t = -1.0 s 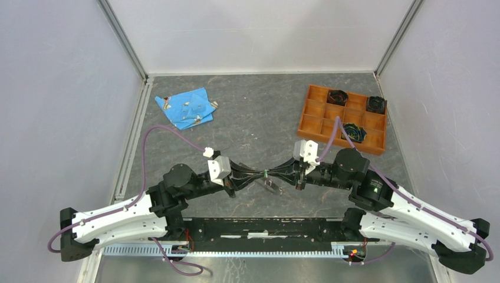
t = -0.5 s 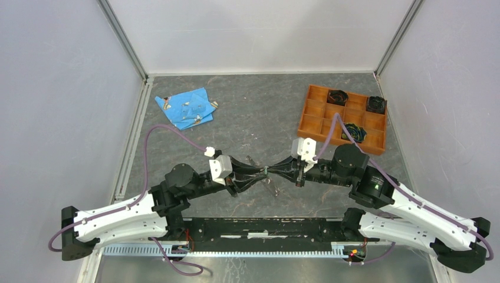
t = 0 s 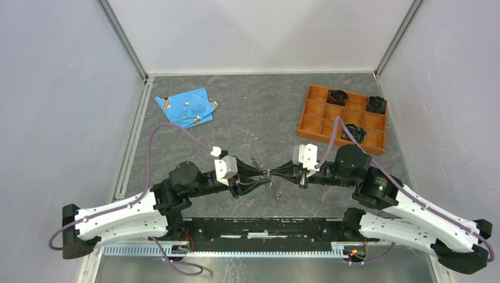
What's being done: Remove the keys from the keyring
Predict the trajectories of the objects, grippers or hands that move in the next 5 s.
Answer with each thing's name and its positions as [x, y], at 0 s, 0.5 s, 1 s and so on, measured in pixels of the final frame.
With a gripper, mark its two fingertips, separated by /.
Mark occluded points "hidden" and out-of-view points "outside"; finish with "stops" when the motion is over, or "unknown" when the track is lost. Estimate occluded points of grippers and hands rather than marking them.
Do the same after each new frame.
key with green tag: [270, 174] [270, 178] [270, 179] [271, 177] [271, 175] [271, 172] [272, 168] [275, 165] [277, 161] [278, 157] [278, 157]
flat metal keyring holder: [266, 178] [270, 188] [271, 187] [267, 182] [266, 181] [267, 189] [260, 192] stops
robot's left gripper: [268, 172]/[270, 179] [267, 174]/[269, 180] [267, 174]/[269, 180] [269, 177]/[269, 177] [267, 177]/[267, 177] [266, 174]/[267, 179] [267, 171]/[269, 177] [256, 155]/[264, 165] [247, 150]/[259, 158] [245, 148]/[258, 155] [242, 150]/[259, 160]
robot's right gripper: [270, 171]/[270, 171] [271, 176]/[271, 176] [271, 177]/[271, 177] [273, 173]/[273, 173] [273, 172]/[273, 172] [274, 168]/[274, 168] [275, 165]/[275, 165] [276, 170]/[276, 170] [278, 157]/[278, 157] [281, 152]/[282, 152] [277, 148]/[290, 141]

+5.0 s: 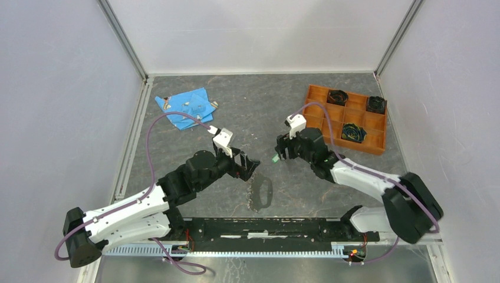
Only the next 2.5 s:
robot's left gripper: [241, 150]/[259, 160] [231, 142]/[252, 149] [215, 137]/[238, 140] stops
robot's right gripper: [277, 147]/[291, 139] [294, 139]/[315, 131] [314, 139]/[338, 134] stops

